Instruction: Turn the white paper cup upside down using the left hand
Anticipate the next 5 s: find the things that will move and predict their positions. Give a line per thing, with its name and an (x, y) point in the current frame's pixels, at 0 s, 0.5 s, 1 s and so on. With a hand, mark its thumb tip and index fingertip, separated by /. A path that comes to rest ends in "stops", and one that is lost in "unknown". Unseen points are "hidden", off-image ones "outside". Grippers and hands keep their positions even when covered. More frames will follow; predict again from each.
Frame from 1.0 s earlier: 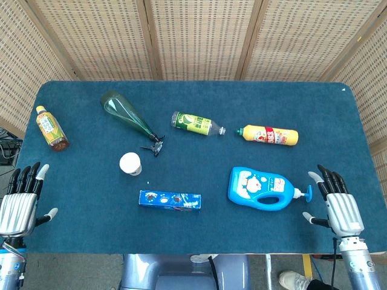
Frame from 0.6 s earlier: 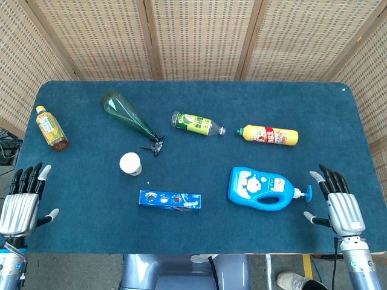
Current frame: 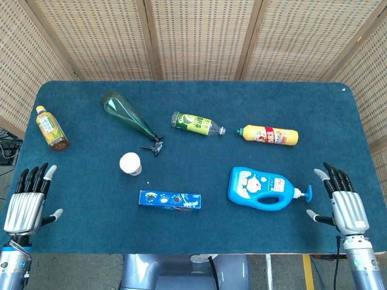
white paper cup: (131, 164) (131, 164) (131, 164) (131, 164) (132, 165) (136, 167) (135, 174) (126, 177) (123, 173) stops
left hand: (61, 210)/(55, 166) (79, 196)/(79, 152) (110, 176)/(115, 141) (128, 178)/(136, 145) (128, 175)/(134, 149) (133, 177)/(135, 154) (132, 183)/(133, 164) (123, 187)/(124, 165) (120, 183)/(119, 149) (124, 183)/(125, 154) (131, 185)/(132, 161)

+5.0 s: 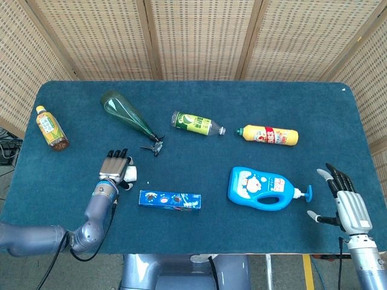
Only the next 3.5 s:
white paper cup: (123, 173) (126, 173) (133, 167) (127, 170) (124, 175) (119, 178) stops
left hand: (131, 185)/(132, 161) (134, 182)/(135, 161) (140, 175)/(140, 156) (134, 176)/(133, 158) (131, 181)/(130, 161) (123, 183)/(117, 155) (105, 181)/(95, 144) (86, 181)/(77, 144)

